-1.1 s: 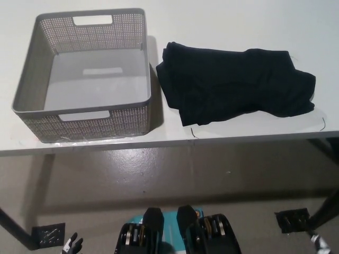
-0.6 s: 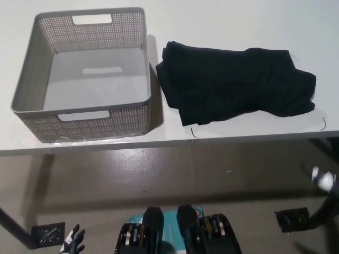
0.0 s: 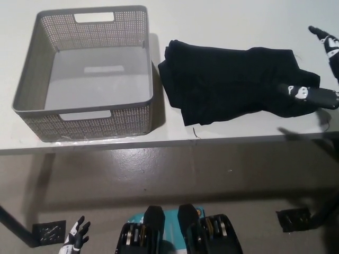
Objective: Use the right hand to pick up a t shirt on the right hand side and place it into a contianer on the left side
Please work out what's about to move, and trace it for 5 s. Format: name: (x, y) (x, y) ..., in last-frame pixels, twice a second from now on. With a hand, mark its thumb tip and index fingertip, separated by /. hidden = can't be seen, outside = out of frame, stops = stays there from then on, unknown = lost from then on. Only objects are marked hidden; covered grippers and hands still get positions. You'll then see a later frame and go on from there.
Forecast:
black folded t-shirt: (232, 83) (232, 83) (232, 83) (232, 83) (232, 83) (232, 82) (231, 83) (235, 85) (240, 79) (249, 44) (227, 17)
left robot hand: (83, 216)/(90, 222) (86, 213)/(92, 219) (89, 211)/(96, 217) (91, 209)/(97, 215) (90, 208)/(97, 213) (89, 205)/(95, 210) (89, 198)/(96, 204) (90, 197)/(97, 203) (91, 198)/(97, 204) (92, 200)/(98, 206) (99, 202)/(105, 208)
right robot hand: (279, 88)/(309, 28) (253, 100)/(277, 49) (224, 117)/(245, 75) (223, 120)/(244, 81) (225, 118)/(244, 79) (227, 114)/(242, 76) (226, 110)/(243, 76) (237, 91)/(249, 72) (251, 72)/(268, 60) outside outside

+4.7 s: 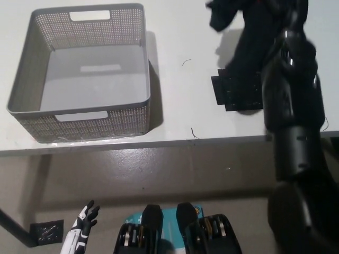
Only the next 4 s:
black folded t-shirt: (254, 24) (209, 13) (122, 40) (101, 52) (87, 66) (85, 77) stops
left robot hand: (93, 201)/(99, 206) (104, 203)/(109, 208) (121, 204)/(128, 210) (124, 204)/(131, 211) (126, 204)/(133, 212) (126, 204)/(133, 213) (123, 205)/(130, 213) (115, 204)/(121, 211) (106, 203)/(112, 209)
right robot hand: outside outside (115, 4)/(135, 0) (97, 14)/(115, 8) (85, 15)/(100, 7) (83, 9)/(95, 0) (148, 0)/(175, 0) (189, 76)/(215, 29) (238, 190)/(262, 122)

